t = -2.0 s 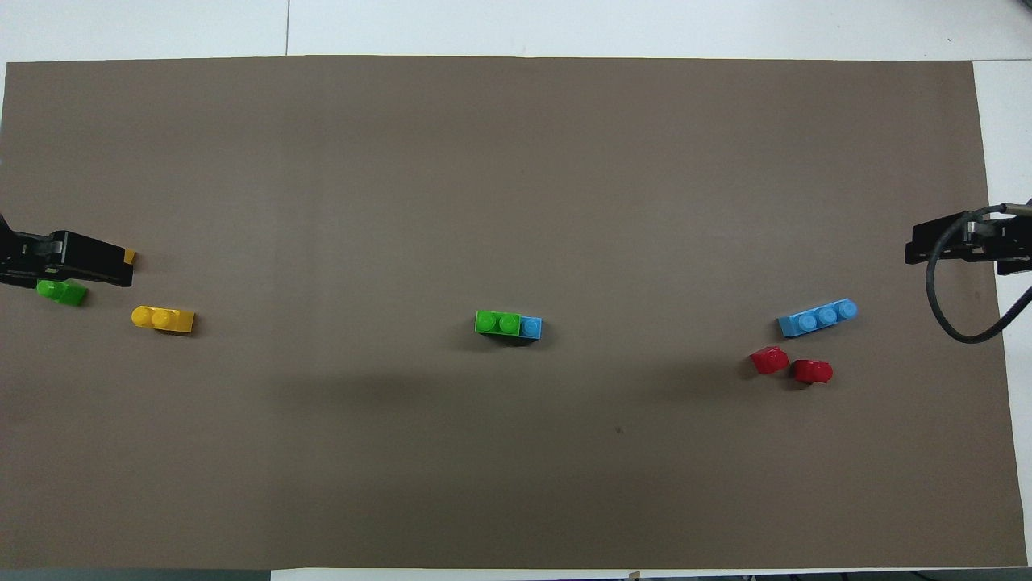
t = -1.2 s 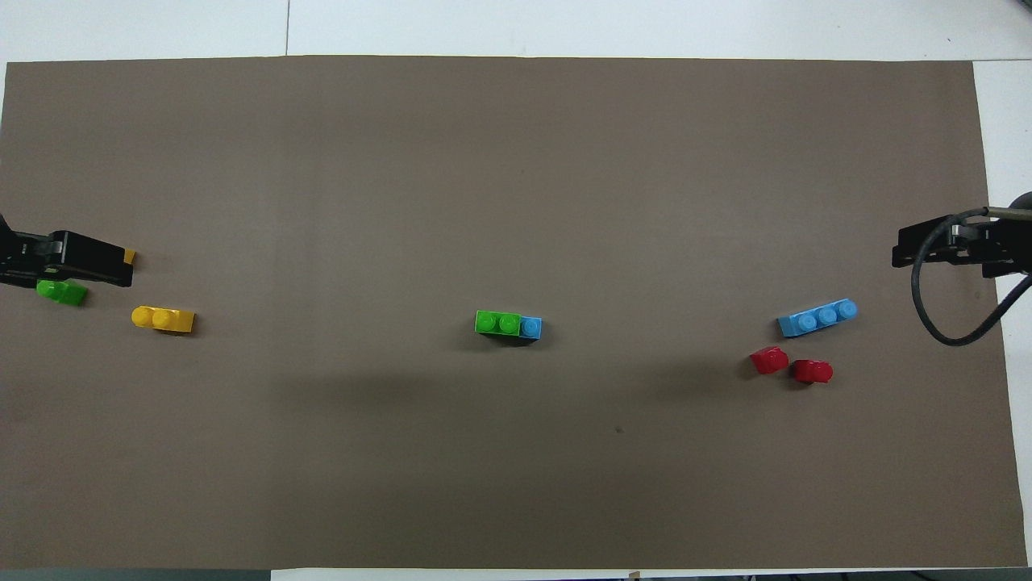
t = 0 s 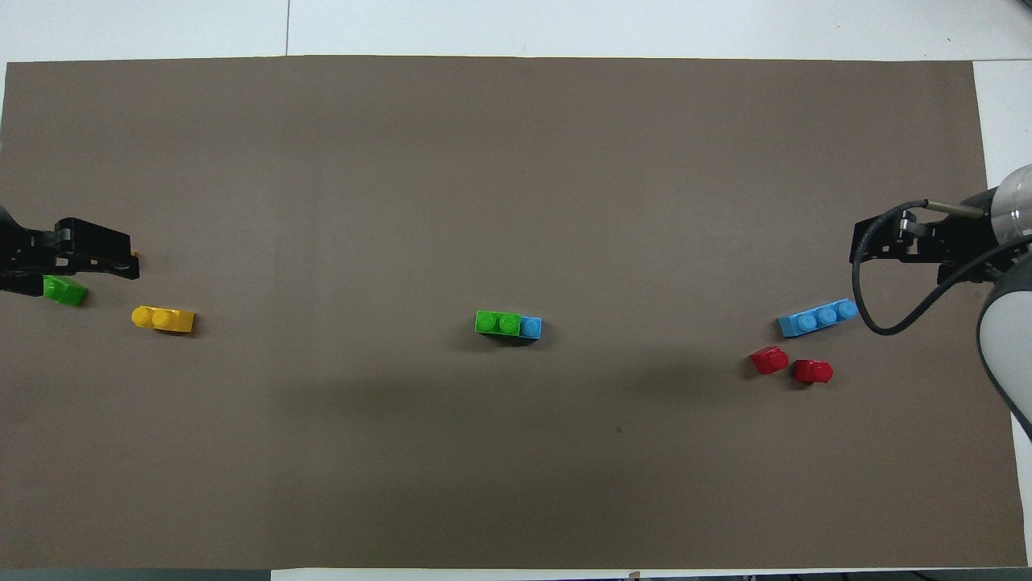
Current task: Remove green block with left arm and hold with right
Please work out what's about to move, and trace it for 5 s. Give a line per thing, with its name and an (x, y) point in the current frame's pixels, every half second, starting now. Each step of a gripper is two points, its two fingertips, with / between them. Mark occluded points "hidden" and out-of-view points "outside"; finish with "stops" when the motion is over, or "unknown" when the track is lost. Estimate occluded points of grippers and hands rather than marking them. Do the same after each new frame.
robot's left gripper: (128, 267)/(38, 283) (181, 261)/(100, 304) (247, 263)/(190, 329) (292, 275)/(264, 354) (355, 289)/(345, 367) (416, 286)/(416, 357) (442, 288)/(446, 355) (454, 289)/(461, 354) (458, 287)/(466, 350) (466, 287)/(475, 350) (489, 296)/(496, 356)
robot's right gripper: (938, 273)/(856, 254) (939, 274)/(857, 254) (939, 274)/(857, 255) (898, 283)/(819, 258) (849, 292)/(777, 261) (843, 294)/(772, 259) (782, 298)/(725, 247) (715, 300)/(667, 244) (669, 315)/(638, 250) (639, 320)/(620, 253) (617, 329)/(603, 264)

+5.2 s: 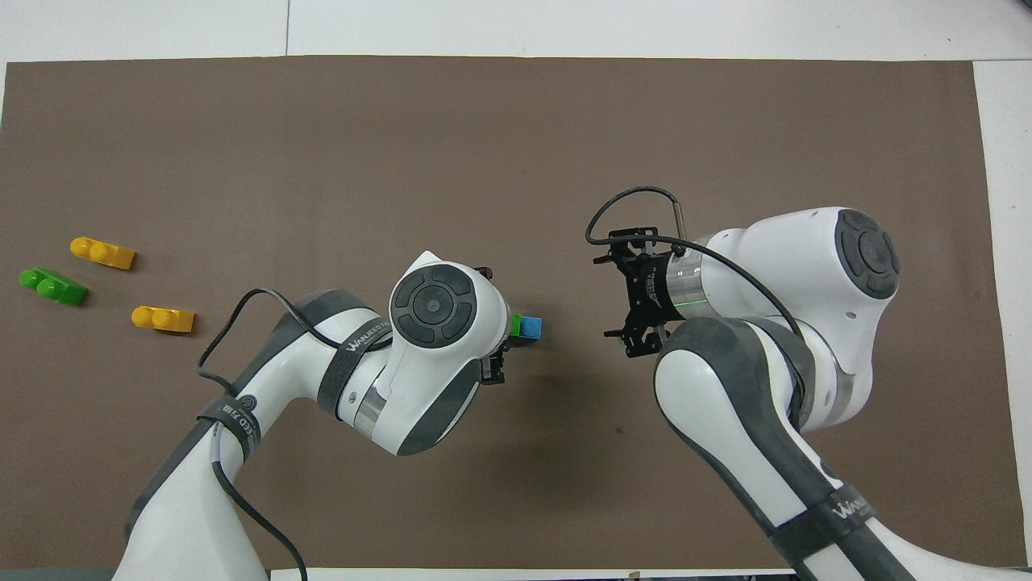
robot's left gripper: (488, 296)/(496, 356) (486, 298)/(493, 357) (486, 298)/(493, 357) (485, 298)/(492, 357) (485, 297)/(492, 356) (482, 293)/(492, 351) (482, 292)/(492, 350) (482, 292)/(492, 350) (483, 296)/(491, 346) (485, 306)/(488, 328) (483, 302)/(486, 324)
robot's right gripper: (609, 330)/(599, 264) (594, 333)/(589, 269) (577, 344)/(573, 282) (560, 351)/(555, 292) (542, 349)/(541, 292) (534, 350)/(533, 293) (525, 350)/(526, 300) (524, 332)/(525, 312) stops

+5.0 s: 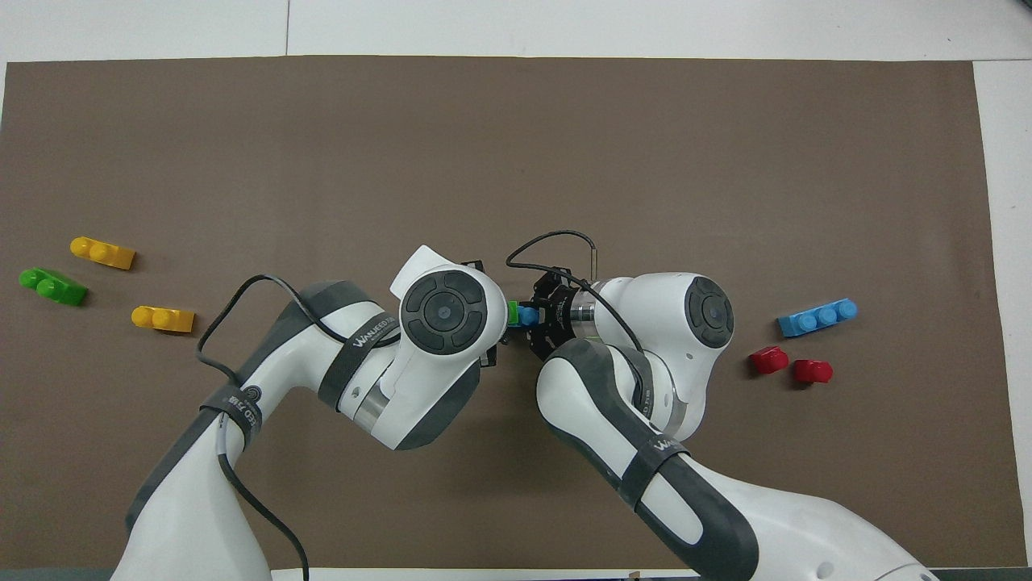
green block: (495, 313) (421, 286) (346, 259) (269, 252) (204, 253) stops
long blue block: (510, 318) (510, 318) (510, 318) (590, 286) (688, 255) (741, 260) (748, 266) stops
robot's left gripper: (482, 301)/(485, 323) (423, 267)/(428, 291) (336, 245)/(338, 270) (243, 231)/(240, 256) (197, 234)/(187, 257) (189, 237)/(178, 258) (193, 233)/(183, 252) (201, 232)/(191, 251) (195, 233)/(185, 252) (196, 215)/(174, 259) (185, 196)/(159, 248)
robot's right gripper: (522, 328)/(524, 307) (525, 330)/(526, 310) (525, 330)/(526, 310) (559, 304)/(561, 283) (717, 260)/(714, 237) (753, 270)/(750, 249) (766, 274)/(763, 254) (770, 282)/(765, 246) (812, 288)/(799, 229) (877, 284)/(846, 222) (955, 282)/(892, 236)

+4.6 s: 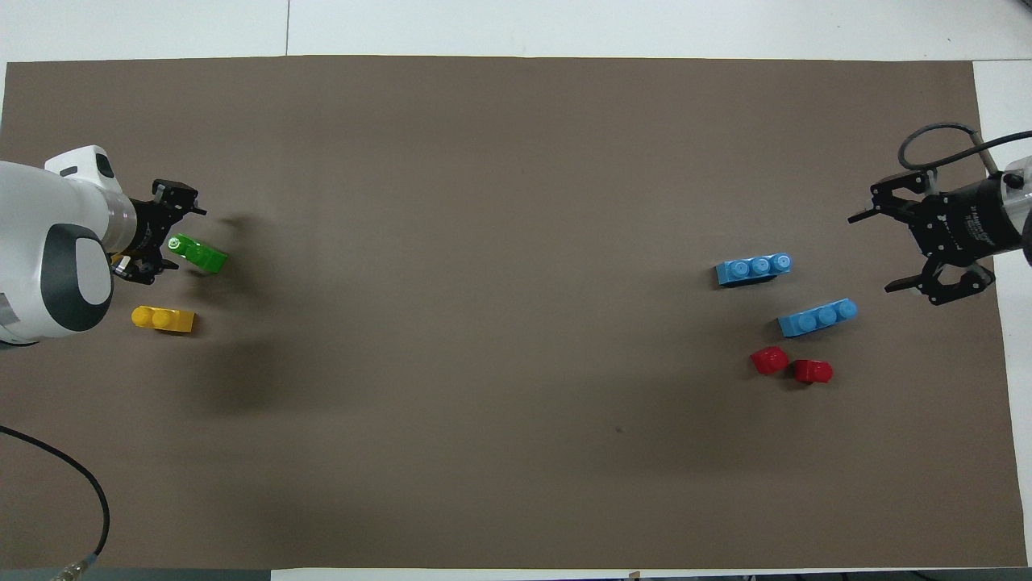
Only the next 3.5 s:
robot's left gripper: (196, 211)/(171, 260) (183, 194)/(155, 246) (185, 199)/(139, 245) (167, 212)/(101, 245) (148, 236)/(67, 260) (121, 277)/(31, 295) (124, 280)/(36, 291) (122, 276)/(34, 284)
robot's right gripper: (886, 283)/(852, 221) (962, 282)/(894, 241) (947, 274)/(863, 261) (973, 263)/(888, 261) (987, 264)/(902, 259) stops

